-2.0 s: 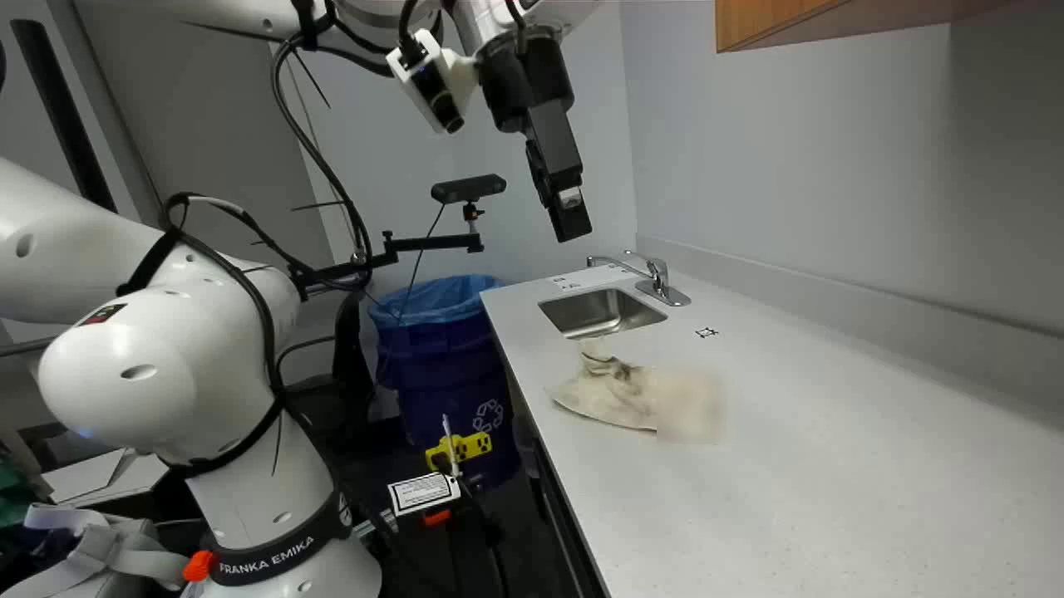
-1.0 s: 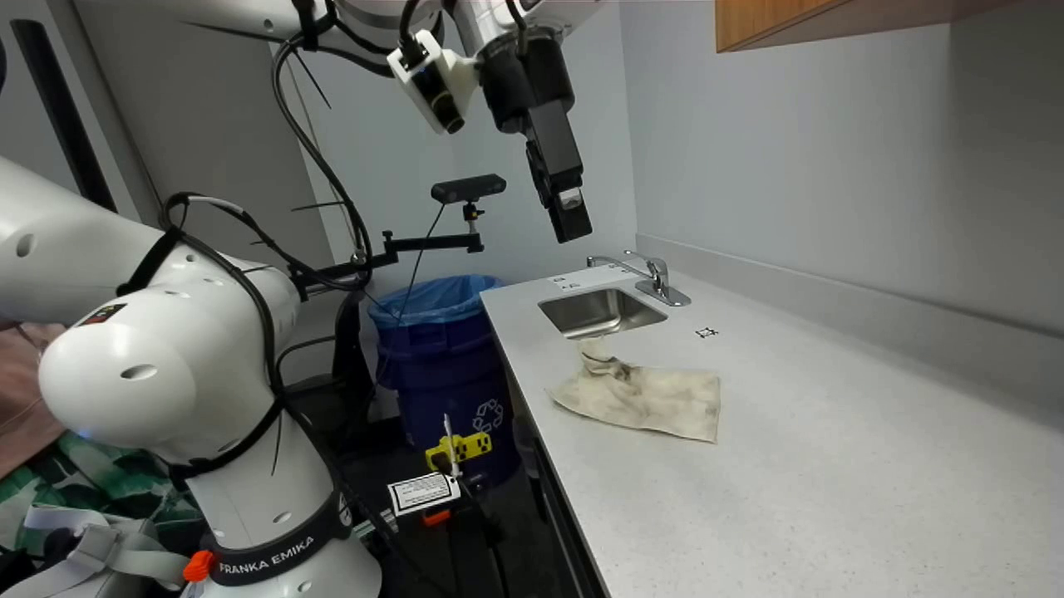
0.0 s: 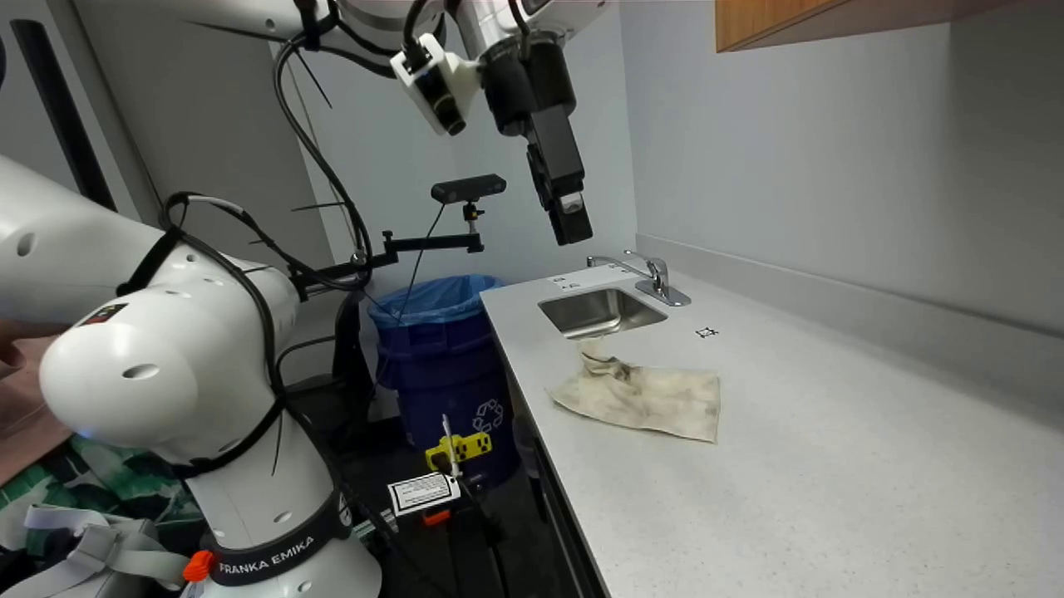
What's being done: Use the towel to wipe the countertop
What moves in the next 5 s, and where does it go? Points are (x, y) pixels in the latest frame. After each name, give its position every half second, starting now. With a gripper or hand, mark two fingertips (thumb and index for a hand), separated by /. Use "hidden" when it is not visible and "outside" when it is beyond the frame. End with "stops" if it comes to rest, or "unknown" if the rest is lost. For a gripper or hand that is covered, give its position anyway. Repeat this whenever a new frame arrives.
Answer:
operator's hand: outside outside (110, 282)/(126, 297) (120, 279)/(136, 294) outside outside outside (133, 304)/(150, 319) outside outside outside
gripper: (582, 238)/(571, 243) (627, 207)/(600, 212) (723, 173)/(674, 182) (724, 174)/(675, 182) (688, 251)/(644, 248) (654, 298)/(613, 291) (668, 331)/(627, 326) (667, 337)/(626, 332) (657, 375)/(618, 361) (685, 404)/(647, 383) (698, 427)/(661, 402)

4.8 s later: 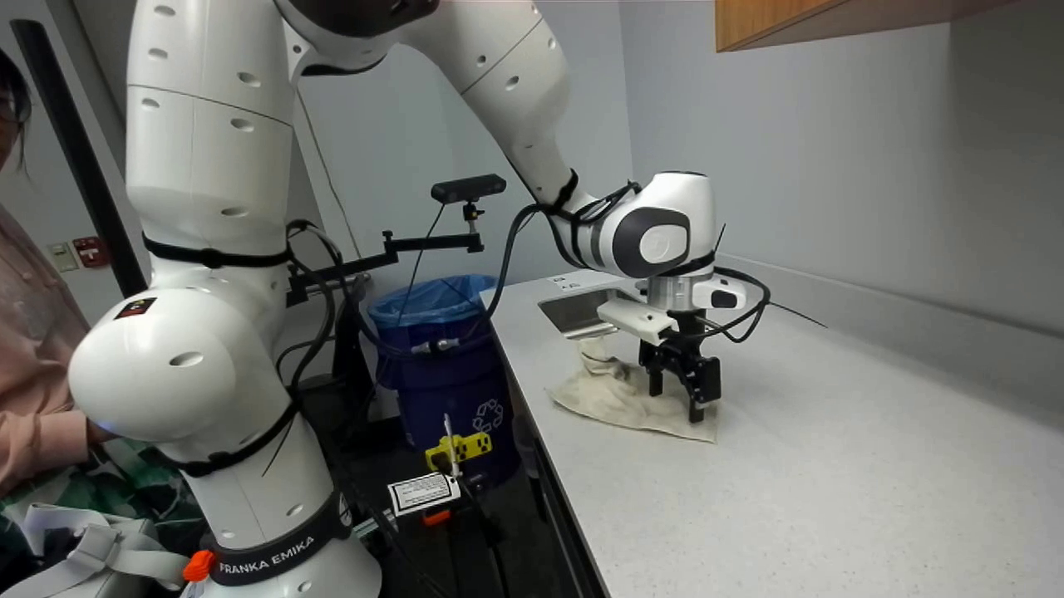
stained cream towel: (638, 395) (637, 394) (636, 393) (633, 382) (622, 373) (603, 372) (592, 375) stops
gripper: (695, 420)/(658, 396) (695, 433)/(663, 407) (692, 423)/(680, 412) (680, 374)/(679, 373) (624, 344)/(623, 344) (584, 350)/(583, 349) (576, 355)/(562, 347) (589, 353)/(555, 336) (595, 350)/(567, 336) (582, 366)/(574, 362) (563, 383)/(562, 383)

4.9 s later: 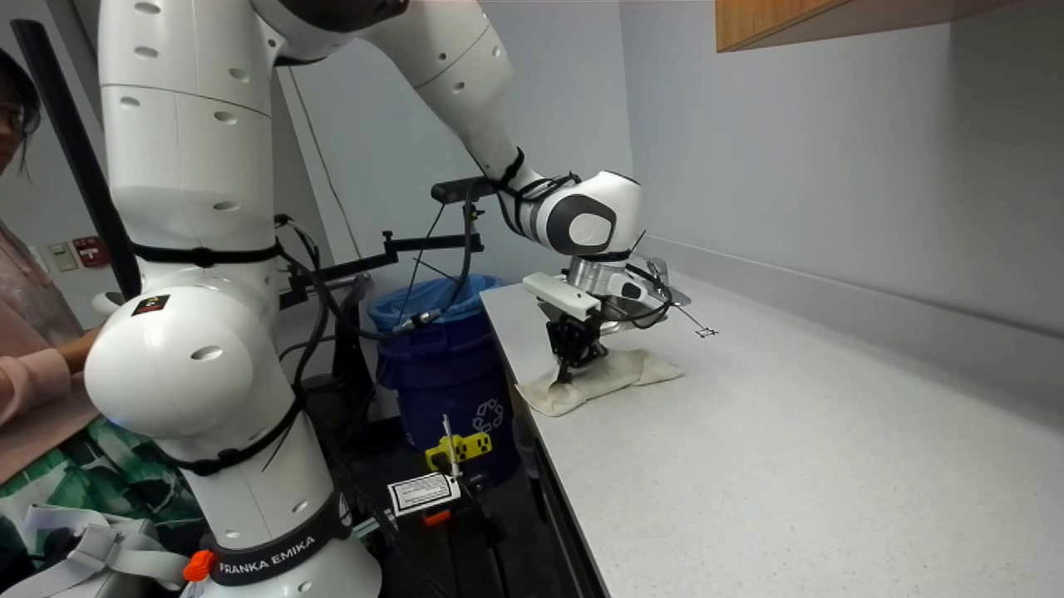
stained cream towel: (592, 375) (599, 373) (606, 371) (625, 368) (693, 367) (762, 365) (791, 360) (737, 362) (682, 364) (652, 375) (657, 380)
operator's hand: (121, 304)/(141, 321) outside outside outside (290, 345)/(309, 354) (321, 351)/(340, 359) (293, 355)/(308, 369) outside outside outside (279, 350)/(298, 364)
gripper: (565, 382)/(564, 381) (569, 379)/(569, 379) (592, 382)/(592, 382) (613, 376)/(613, 376) (685, 375)/(684, 375) (753, 369)/(752, 369) (784, 364)/(784, 364) (744, 359)/(743, 358) (673, 367)/(673, 366) (631, 383)/(631, 383) (643, 385)/(643, 385)

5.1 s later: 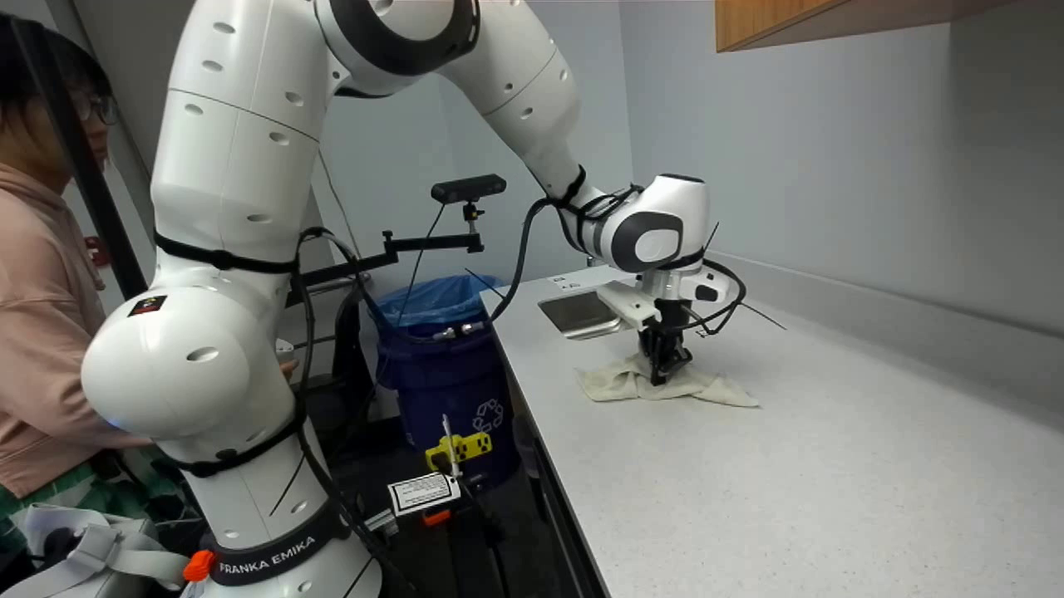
stained cream towel: (665, 380) (729, 371) (768, 360) (748, 357) (725, 354) (670, 370) (630, 384) (639, 385) (655, 381) stops
operator's hand: (279, 350)/(298, 364) (325, 347)/(345, 359) (341, 349)/(361, 359) outside outside outside outside outside outside outside outside
gripper: (658, 384)/(658, 384) (725, 376)/(725, 376) (767, 362)/(766, 362) (766, 358)/(766, 357) (714, 357)/(713, 357) (660, 370)/(660, 369) (613, 392)/(613, 391) (634, 389)/(634, 389) (689, 375)/(689, 374) (694, 375)/(694, 375) (684, 359)/(683, 359)

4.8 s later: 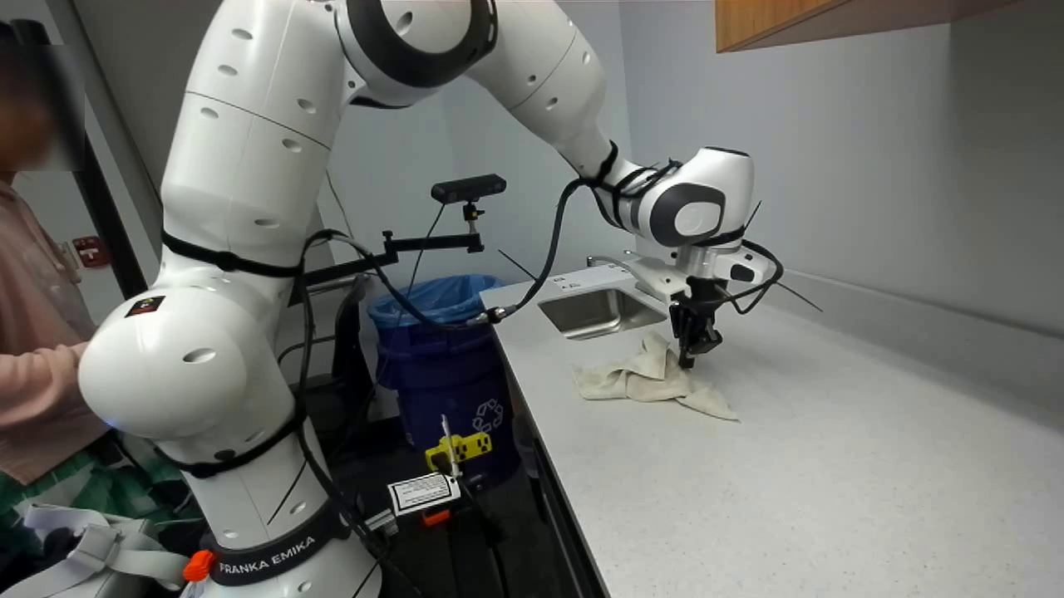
stained cream towel: (655, 379) (655, 379) (655, 379) (667, 377) (678, 375) (727, 371) (758, 365) (775, 361) (789, 359) (811, 359) (843, 360)
operator's hand: outside outside outside outside (289, 347)/(308, 360) (314, 348)/(334, 359) (325, 351)/(345, 362) (324, 362)/(344, 373) (322, 376)/(342, 385) (324, 385)/(342, 393) (317, 385)/(336, 394)
gripper: (687, 368)/(686, 368) (672, 354)/(672, 354) (636, 374)/(636, 374) (642, 386)/(642, 386) (672, 381)/(671, 381) (731, 375)/(731, 375) (766, 368)/(765, 367) (783, 364)/(782, 364) (795, 362)/(795, 362) (816, 362)/(816, 362) (847, 364)/(847, 364)

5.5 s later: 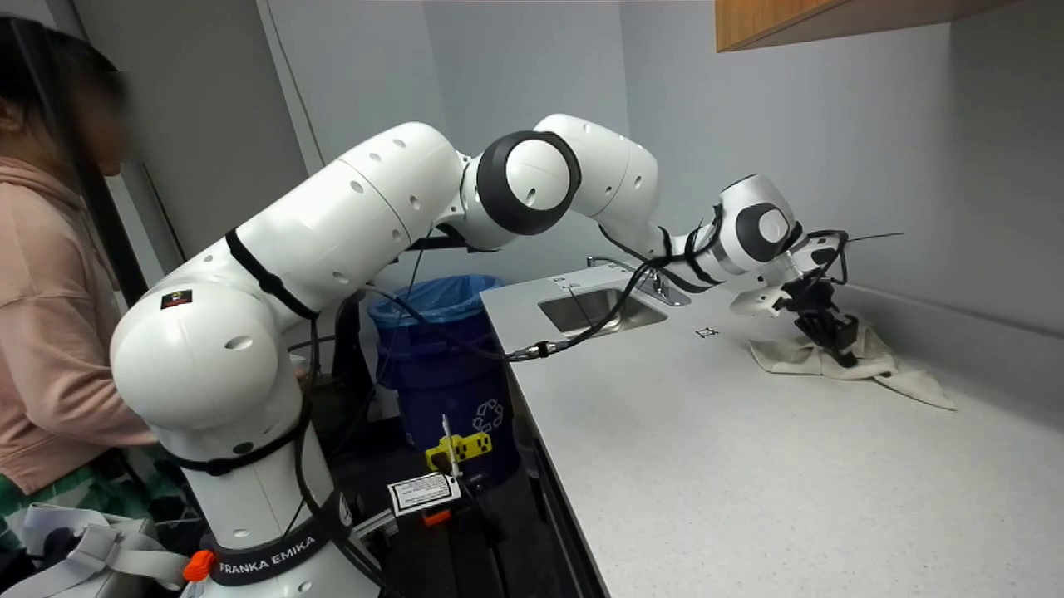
stained cream towel: (848, 360) (829, 358) (813, 355) stops
operator's hand: (291, 365)/(308, 379) outside outside outside outside (136, 295)/(155, 311) (107, 257)/(131, 280) (75, 243)/(102, 259) (50, 238)/(81, 258) (32, 234)/(64, 253) (16, 230)/(49, 248)
gripper: (851, 364)/(851, 364) (821, 363)/(820, 363) (813, 359)/(813, 359) (813, 350)/(813, 350) (774, 328)/(774, 328) (715, 333)/(714, 333) (669, 346)/(669, 345) (655, 331)/(654, 331) (651, 314)/(643, 312) (661, 296)/(634, 289) (676, 284)/(643, 275)

